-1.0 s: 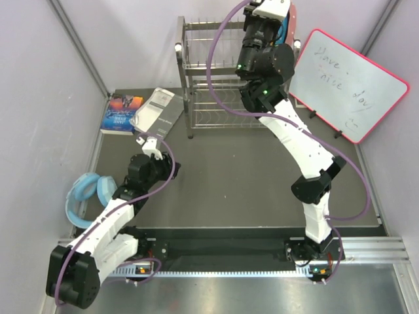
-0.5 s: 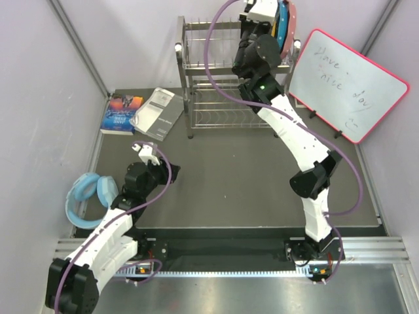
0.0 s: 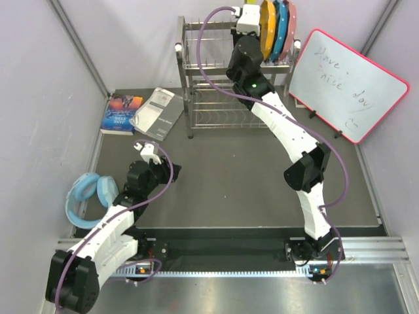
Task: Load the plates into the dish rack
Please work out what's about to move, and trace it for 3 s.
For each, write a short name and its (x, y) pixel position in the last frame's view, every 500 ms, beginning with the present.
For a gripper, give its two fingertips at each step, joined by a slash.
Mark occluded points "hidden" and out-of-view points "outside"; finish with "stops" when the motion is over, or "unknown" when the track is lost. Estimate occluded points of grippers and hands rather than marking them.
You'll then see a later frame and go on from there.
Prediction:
robot's left gripper: (172, 166)/(180, 166) (175, 168)/(182, 168) (175, 168)/(183, 168) (175, 168)/(183, 168) (176, 169)/(183, 169) (176, 170)/(184, 169) (165, 136)/(186, 138)
robot's right gripper: (253, 29)/(258, 30) (261, 22)/(266, 23) (261, 23)/(266, 23) (258, 30)/(263, 30) (257, 26)/(264, 26) (259, 14)/(270, 15) (370, 3)/(414, 5)

